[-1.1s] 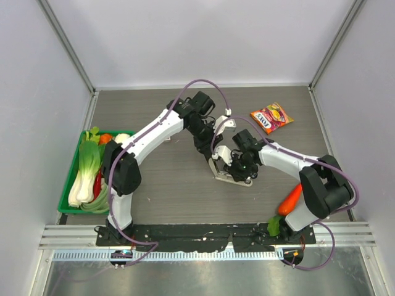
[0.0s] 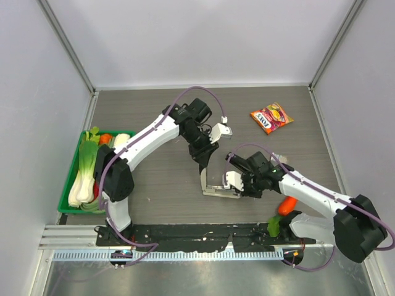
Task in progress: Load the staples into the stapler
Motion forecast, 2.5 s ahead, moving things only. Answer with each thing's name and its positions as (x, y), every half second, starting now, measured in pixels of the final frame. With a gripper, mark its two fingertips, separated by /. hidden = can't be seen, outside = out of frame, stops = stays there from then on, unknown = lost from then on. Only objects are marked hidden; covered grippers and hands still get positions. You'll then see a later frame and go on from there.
beige and black stapler: (217, 187) (209, 189) (203, 190) (201, 190) (198, 189) (197, 189)
robot's left gripper: (206, 162)/(207, 166) (214, 168)/(215, 172) (216, 173)/(217, 177) (215, 180)/(216, 187) (197, 149)/(203, 170) (100, 120)/(126, 126)
robot's right gripper: (244, 195)/(244, 195) (234, 189)/(234, 189) (240, 187)/(240, 187) (248, 178)/(248, 178) (251, 175)/(257, 162) (262, 130)/(283, 118)

